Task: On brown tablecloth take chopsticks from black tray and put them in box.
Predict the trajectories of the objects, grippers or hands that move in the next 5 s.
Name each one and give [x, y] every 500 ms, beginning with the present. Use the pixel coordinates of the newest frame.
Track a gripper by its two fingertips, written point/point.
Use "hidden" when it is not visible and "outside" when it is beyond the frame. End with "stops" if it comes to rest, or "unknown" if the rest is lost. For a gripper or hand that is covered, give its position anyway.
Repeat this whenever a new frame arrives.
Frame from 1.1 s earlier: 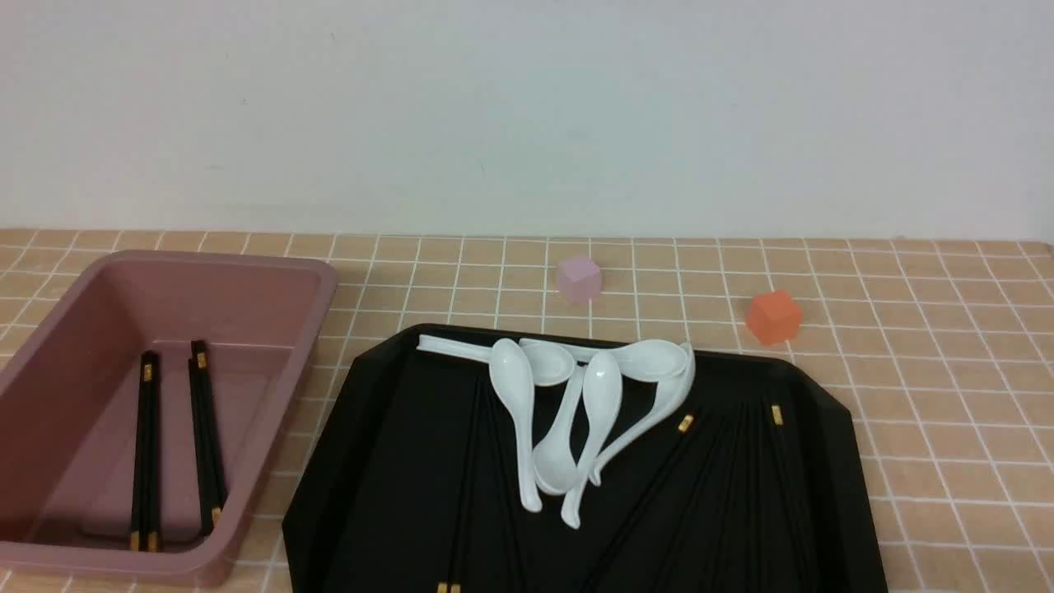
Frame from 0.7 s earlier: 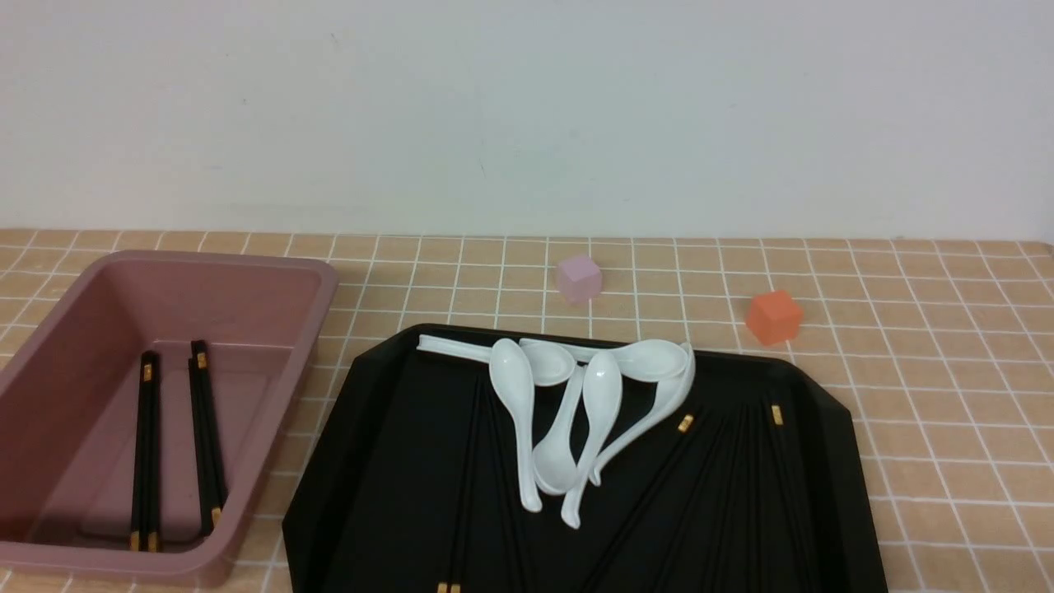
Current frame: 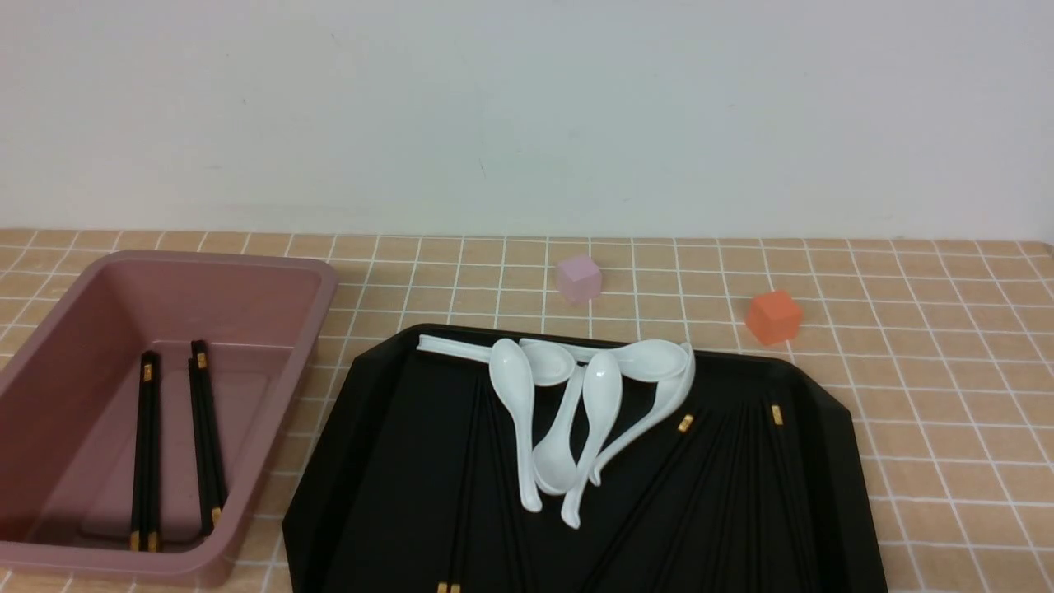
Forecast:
pair of black chopsticks with gold bands: [463, 493] [463, 493] [463, 493] [463, 493] [463, 493] [463, 493] [463, 493] [448, 484] [403, 458] [195, 391] [131, 399]
robot's left gripper: outside outside [40, 550]/[27, 536] [264, 585]/[264, 585] outside/[452, 591] [416, 550]/[470, 551] [434, 549]/[486, 551] [433, 557]/[471, 560] [397, 513]/[416, 513] [66, 354]/[90, 348] [104, 413]/[146, 404]

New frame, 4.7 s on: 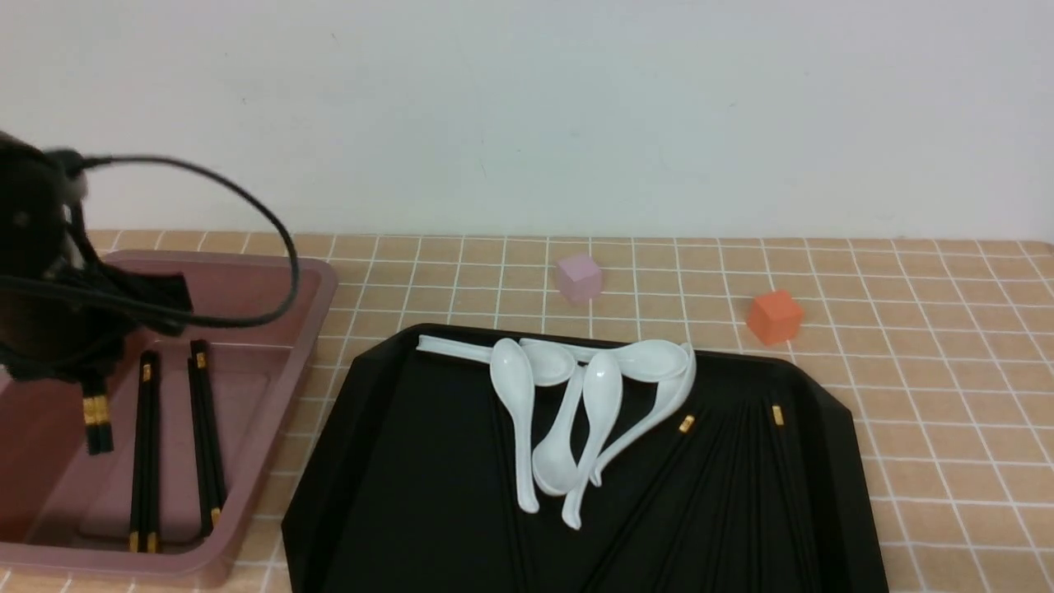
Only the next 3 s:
pair of black chopsticks with gold bands: [92, 359] [165, 433] [179, 448] stops
robot's left gripper: [82, 366]/[103, 361] [110, 408]/[144, 401] [108, 502]/[108, 502] outside outside outside outside

